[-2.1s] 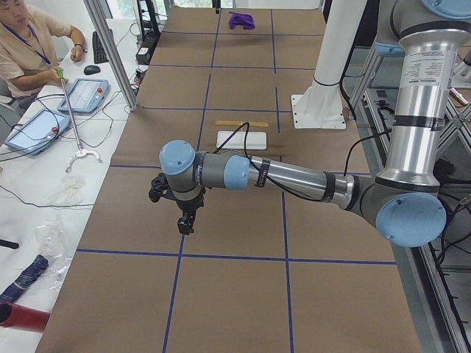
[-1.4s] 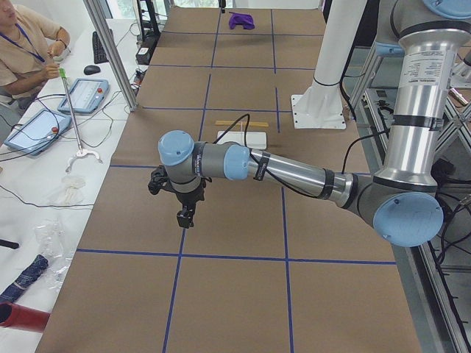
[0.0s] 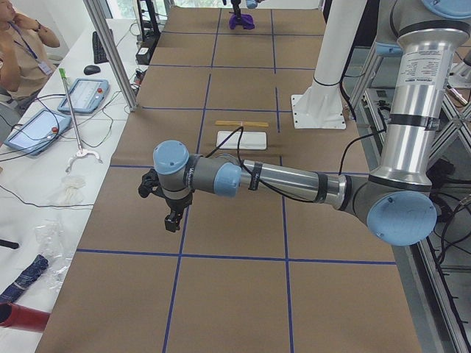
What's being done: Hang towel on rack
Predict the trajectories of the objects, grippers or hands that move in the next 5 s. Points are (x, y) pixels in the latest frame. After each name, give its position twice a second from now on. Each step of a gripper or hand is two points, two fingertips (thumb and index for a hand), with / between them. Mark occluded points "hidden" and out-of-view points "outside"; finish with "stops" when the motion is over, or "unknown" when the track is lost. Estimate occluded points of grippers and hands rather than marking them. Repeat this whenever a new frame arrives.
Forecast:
purple towel: (241, 21) (241, 21) (235, 25) (226, 31) (228, 52) (234, 78) (235, 85) (235, 88) (234, 91) stops
left gripper: (170, 232)/(175, 229) (171, 232)/(176, 230) (174, 222)/(179, 220) (177, 205)/(182, 203) (184, 158)/(189, 156) (193, 97)/(198, 96) (201, 83)/(207, 82) (210, 81)/(216, 79) (219, 78)/(224, 77) (222, 78)/(226, 76) (223, 81)/(228, 80)
right gripper: (237, 20)/(240, 20) (235, 18)/(237, 18) (231, 15)/(233, 15) (226, 13)/(228, 13) (229, 29)/(231, 29) (234, 51)/(237, 51) (235, 58)/(237, 58) (234, 60)/(236, 60) (233, 63)/(235, 63) stops
hand on the left: (9, 26)/(13, 21) (7, 25)/(10, 20) (26, 29)/(30, 26) (57, 37)/(63, 37) (71, 44)/(77, 45) (79, 50)/(85, 53) (78, 48)/(84, 51) (75, 44)/(80, 46) (72, 40)/(77, 41) stops
hand on the right: (15, 18)/(10, 22) (14, 13)/(9, 18) (31, 20)/(30, 26) (60, 34)/(63, 41) (70, 42)/(75, 48) (74, 47)/(78, 53) (75, 49)/(79, 55) (75, 50)/(79, 57) (74, 51)/(79, 58) (75, 50)/(81, 57) (76, 49)/(83, 56)

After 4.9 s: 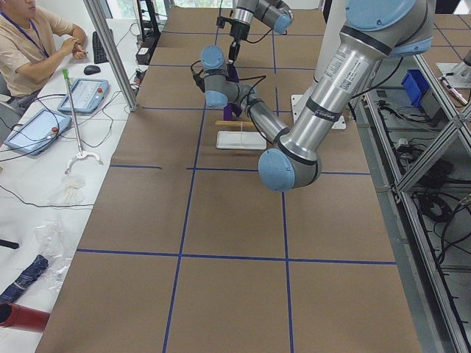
purple towel: (232, 93) hidden hidden hidden hidden (244, 133) stops
left gripper: (222, 78)/(227, 76) (229, 98)/(233, 97) (235, 119)/(239, 118) (234, 144)/(238, 144) (226, 174)/(230, 173) (219, 204)/(223, 203) (200, 244)/(204, 242) (186, 269)/(190, 268) (189, 263)/(193, 261) (188, 254)/(192, 252) (186, 246)/(191, 243)
right gripper: (230, 63)/(232, 63) (233, 58)/(235, 58) (236, 52)/(238, 52) (234, 46)/(237, 46) (228, 39)/(231, 39) (222, 32)/(224, 32) (221, 19)/(223, 19) (223, 9)/(225, 9) stops
hand on the left: (72, 40)/(79, 40) (76, 45)/(82, 46) (79, 50)/(86, 52) (81, 53)/(87, 55) (81, 53)/(87, 55) stops

